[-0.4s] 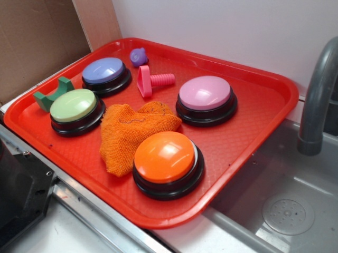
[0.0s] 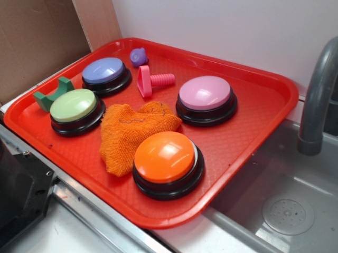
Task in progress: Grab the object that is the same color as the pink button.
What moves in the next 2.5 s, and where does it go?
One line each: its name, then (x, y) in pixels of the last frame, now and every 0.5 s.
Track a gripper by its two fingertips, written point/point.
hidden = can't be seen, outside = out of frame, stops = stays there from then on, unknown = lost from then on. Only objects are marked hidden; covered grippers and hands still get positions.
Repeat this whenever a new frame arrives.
robot's right gripper: outside/(15, 0) (18, 7)/(55, 12) (88, 42)/(129, 35) (127, 69)/(163, 55) (140, 94)/(176, 84) (149, 93)/(171, 88)

